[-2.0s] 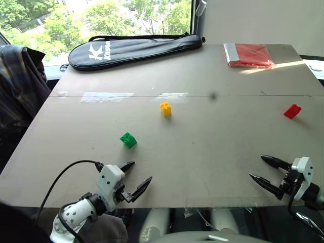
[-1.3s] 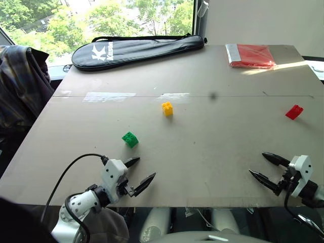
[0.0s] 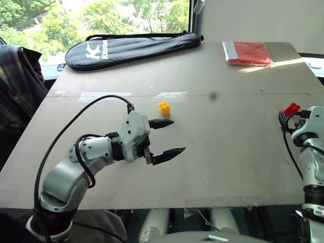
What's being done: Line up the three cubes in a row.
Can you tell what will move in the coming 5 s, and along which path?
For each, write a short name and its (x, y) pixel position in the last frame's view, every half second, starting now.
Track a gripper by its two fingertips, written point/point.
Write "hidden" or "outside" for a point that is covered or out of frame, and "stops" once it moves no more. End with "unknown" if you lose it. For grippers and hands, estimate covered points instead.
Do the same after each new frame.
red cube: (292, 110) (290, 108) (288, 108) (254, 126) (239, 146) (234, 142) (229, 139) stops
left gripper: (175, 121)/(185, 148) (180, 112)/(191, 139) (177, 111)/(190, 136) (170, 126)/(180, 152) (168, 132)/(177, 158) (169, 135)/(178, 162) (170, 139)/(179, 165) (171, 139)/(180, 165) (172, 138)/(181, 165) (174, 139)/(183, 165) (174, 139)/(184, 164)
right gripper: (303, 112)/(280, 111) (299, 103)/(280, 109) (291, 105)/(281, 110) (256, 123)/(248, 130) (240, 140)/(236, 154) (235, 136)/(232, 152) (229, 132)/(228, 150) (228, 127)/(228, 150) (230, 123)/(229, 145) (230, 123)/(229, 144) (240, 117)/(239, 140)

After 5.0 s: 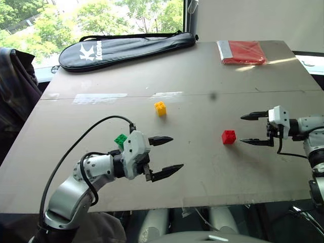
green cube: (122, 141) (125, 141) (126, 140) (126, 140) (127, 139) (161, 128) (193, 136) (203, 137) (206, 136) stops
left gripper: (174, 139)/(184, 164) (142, 132)/(160, 149) (102, 136)/(126, 143) (116, 135)/(136, 144) (123, 139)/(133, 143) (158, 126)/(166, 135) (191, 132)/(195, 143) (200, 132)/(204, 143) (204, 131)/(207, 143) (202, 124)/(204, 141) (182, 110)/(190, 128)
right gripper: (240, 117)/(239, 140) (238, 126)/(242, 153) (252, 130)/(252, 156) (248, 132)/(248, 159) (246, 131)/(246, 158) (249, 129)/(249, 156) (254, 134)/(251, 160) (259, 138)/(253, 162) (261, 139)/(254, 163) (262, 139)/(254, 163) (261, 136)/(253, 160)

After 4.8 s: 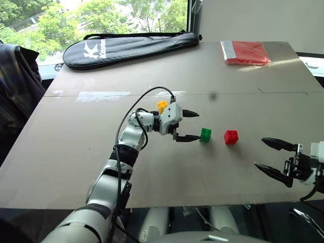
yellow cube: (163, 107) (166, 107) (165, 107) (164, 107) (164, 107) (168, 112) (173, 117) (179, 125) (181, 131) stops
left gripper: (199, 115)/(201, 137) (157, 102)/(172, 114) (151, 100)/(167, 111) (154, 102)/(168, 113) (157, 103)/(168, 116) (163, 109)/(172, 120) (169, 114)/(175, 124) (176, 122)/(179, 132) (179, 127)/(181, 137) (180, 129)/(182, 139) (182, 124)/(183, 141)
right gripper: (261, 139)/(254, 163) (260, 132)/(252, 155) (259, 130)/(251, 152) (259, 129)/(250, 152) (259, 129)/(250, 151) (258, 131)/(251, 155) (258, 134)/(251, 158) (258, 137)/(252, 161) stops

